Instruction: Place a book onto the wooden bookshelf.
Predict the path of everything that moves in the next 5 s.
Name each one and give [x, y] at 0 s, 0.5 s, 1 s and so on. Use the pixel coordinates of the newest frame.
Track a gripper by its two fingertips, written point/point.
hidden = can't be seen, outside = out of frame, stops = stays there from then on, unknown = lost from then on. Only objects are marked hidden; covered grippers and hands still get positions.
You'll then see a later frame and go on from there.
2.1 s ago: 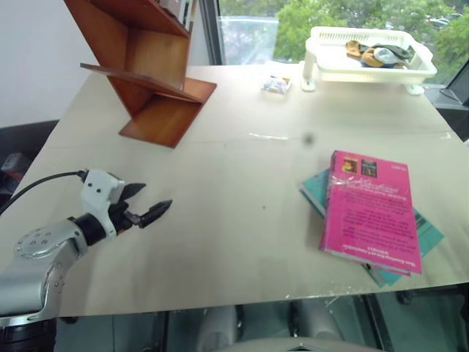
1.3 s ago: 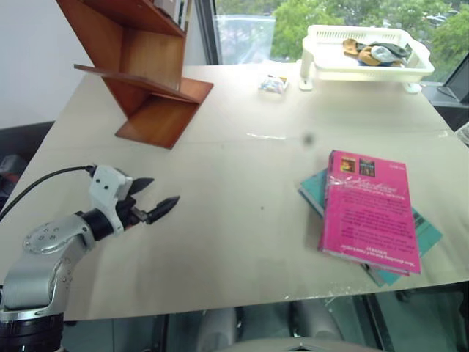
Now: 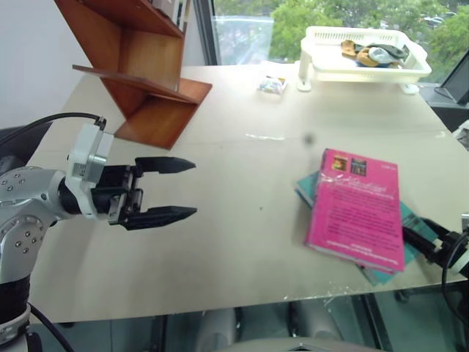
pink hardcover book: [357, 208] [318, 200] [284, 195] [274, 201] [265, 205] [255, 204] [245, 204] [236, 204] stops
teal book: [364, 213] [329, 204] [297, 199] [286, 202] [277, 204] [277, 204] [277, 204] [277, 204] [278, 204] stops
left gripper: [196, 166]/[197, 210] [194, 161]/[197, 204] [193, 157]/[196, 200] [188, 158]/[193, 200] [184, 157]/[191, 198] [184, 160]/[191, 200] [183, 164]/[191, 203] [183, 167]/[190, 205] [183, 177]/[191, 207] [195, 206]/[202, 213] [205, 196]/[211, 191]
right gripper: [410, 216]/[392, 224] [369, 200]/[351, 212] [335, 183]/[319, 200] [333, 173]/[319, 193] [328, 167]/[318, 192] [310, 169]/[302, 197] [290, 170]/[285, 200] [279, 171]/[276, 203] [314, 170]/[311, 204] [383, 175]/[378, 217] [397, 184]/[391, 227]

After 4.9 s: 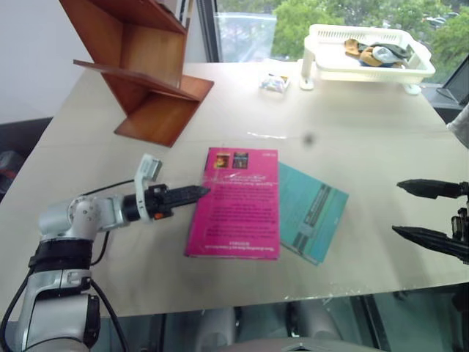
pink hardcover book: [237, 202] [237, 200] [224, 192] [236, 215] [242, 222] [241, 220] [241, 190] [236, 121] [226, 53] [194, 40] [155, 47]
teal book: [281, 204] [282, 205] [267, 191] [284, 209] [288, 215] stops
left gripper: [204, 195]/[210, 190] [210, 201]/[216, 195] [196, 197]/[202, 189] [209, 217]/[215, 210] [213, 223]/[219, 216] [211, 226]/[217, 220] [209, 202]/[214, 195] [202, 130]/[205, 131] [191, 48]/[192, 65] [166, 30]/[168, 50] [139, 35]/[140, 54]
right gripper: [396, 184]/[391, 227] [399, 182]/[392, 225] [403, 177]/[394, 217] [400, 179]/[391, 218] [400, 179]/[391, 217] [403, 178]/[393, 216] [407, 171]/[399, 208] outside outside outside outside

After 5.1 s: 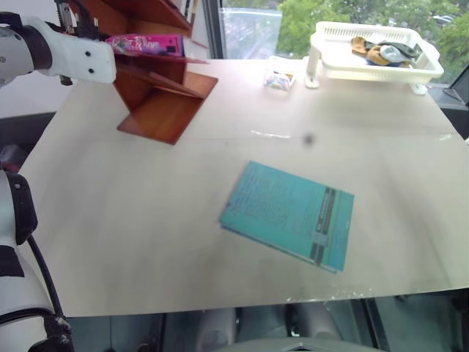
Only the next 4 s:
pink hardcover book: [147, 48] [145, 56] [141, 61] [139, 65] [139, 65] [138, 65] [133, 66] stops
left gripper: [134, 36]/[135, 54] [117, 28]/[125, 59] [93, 15]/[110, 62] [91, 7]/[115, 60] [164, 39]/[196, 78] [197, 56]/[235, 81] [189, 81]/[225, 99] [198, 148]/[224, 166] [190, 192]/[211, 209]

